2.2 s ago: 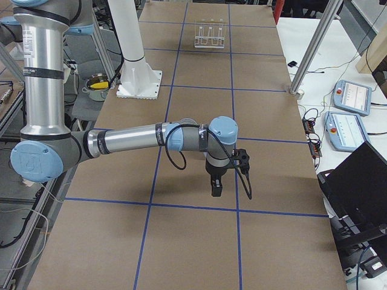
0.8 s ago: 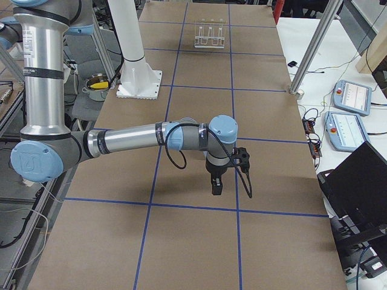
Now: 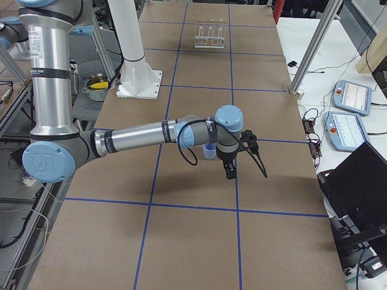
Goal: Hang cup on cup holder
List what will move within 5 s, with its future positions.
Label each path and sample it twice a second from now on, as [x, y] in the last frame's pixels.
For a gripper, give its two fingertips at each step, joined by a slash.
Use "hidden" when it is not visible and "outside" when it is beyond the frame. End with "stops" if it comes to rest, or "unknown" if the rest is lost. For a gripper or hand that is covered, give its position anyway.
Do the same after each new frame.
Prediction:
light blue cup: [210, 150] [210, 150] [210, 150] [210, 150] [210, 150] [210, 150] [210, 147] [210, 135] [214, 111] [217, 86] [215, 66]
robot's left gripper: outside/[216, 1] outside/[216, 1] outside/[216, 1] outside/[216, 1] outside/[216, 1] outside/[216, 1] outside/[216, 1] outside/[217, 0] outside outside outside
robot's right gripper: [222, 159]/[228, 178] [223, 143]/[227, 160] [220, 144]/[225, 160] [218, 140]/[223, 156] [215, 141]/[219, 157] [211, 142]/[216, 157] [211, 148]/[213, 153] [213, 138]/[213, 139] [223, 113]/[223, 114] [225, 92]/[225, 93] [217, 71]/[217, 72]

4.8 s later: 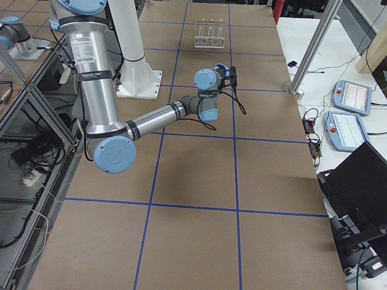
light blue cup: [220, 71] [208, 60] [197, 49] [191, 41] [191, 35] [190, 28] [190, 25] stops
robot's left gripper: outside outside outside [216, 6]/outside [206, 18]/[209, 3] [199, 23]/[203, 9] [192, 28]/[196, 13] [190, 29]/[194, 15] [189, 29]/[193, 16] stops
robot's right gripper: [221, 78]/[221, 79] [211, 64]/[211, 65] [198, 56]/[198, 57] [192, 46]/[192, 47] [191, 38]/[191, 39] [191, 35]/[191, 36] [192, 34]/[192, 35] [191, 35]/[191, 36] [190, 35]/[190, 35] [191, 25]/[192, 33] [192, 25]/[194, 36]

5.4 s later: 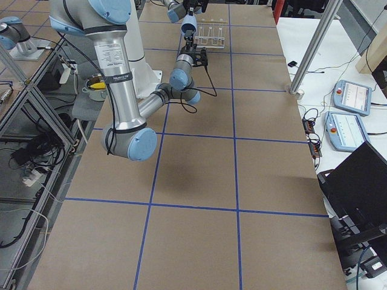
light blue cup: [189, 24] [202, 20] [215, 17] [224, 14] [229, 11] [230, 11] [229, 11] [227, 15] [225, 18] [224, 22] [223, 26]
robot's left gripper: [189, 26]/[192, 15] [197, 22]/[200, 12] [215, 16]/[217, 7] [224, 13]/[226, 8] [228, 8]/[229, 7] [230, 6]/[230, 8] [229, 5]/[228, 10] [226, 12]/[224, 17] [224, 15]/[222, 20] [223, 17]/[222, 23] [223, 20]/[221, 26]
robot's right gripper: [194, 31]/[196, 45] [199, 40]/[202, 56] [225, 61]/[227, 80] [245, 95]/[247, 113] [244, 125]/[249, 141] [235, 143]/[239, 160] [226, 152]/[230, 169] [224, 155]/[228, 172] stops

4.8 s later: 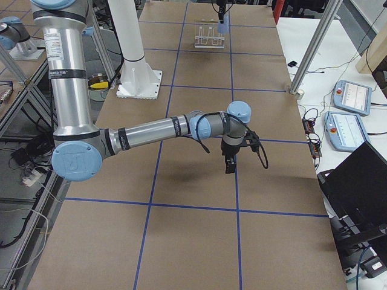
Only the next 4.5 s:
light blue cup: [223, 24] [222, 29] [220, 34] stops
robot's left gripper: [223, 19]/[221, 25] [222, 22]/[220, 27] [221, 21]/[219, 28] [223, 16]/[220, 24] [227, 3]/[224, 11] outside/[225, 0] outside/[221, 1] stops
robot's right gripper: [224, 156]/[228, 172] [224, 156]/[227, 172] [223, 158]/[227, 174] [224, 158]/[227, 175] [222, 169]/[224, 186] [221, 177]/[221, 196] [214, 182]/[213, 203] [211, 184]/[210, 205] stops

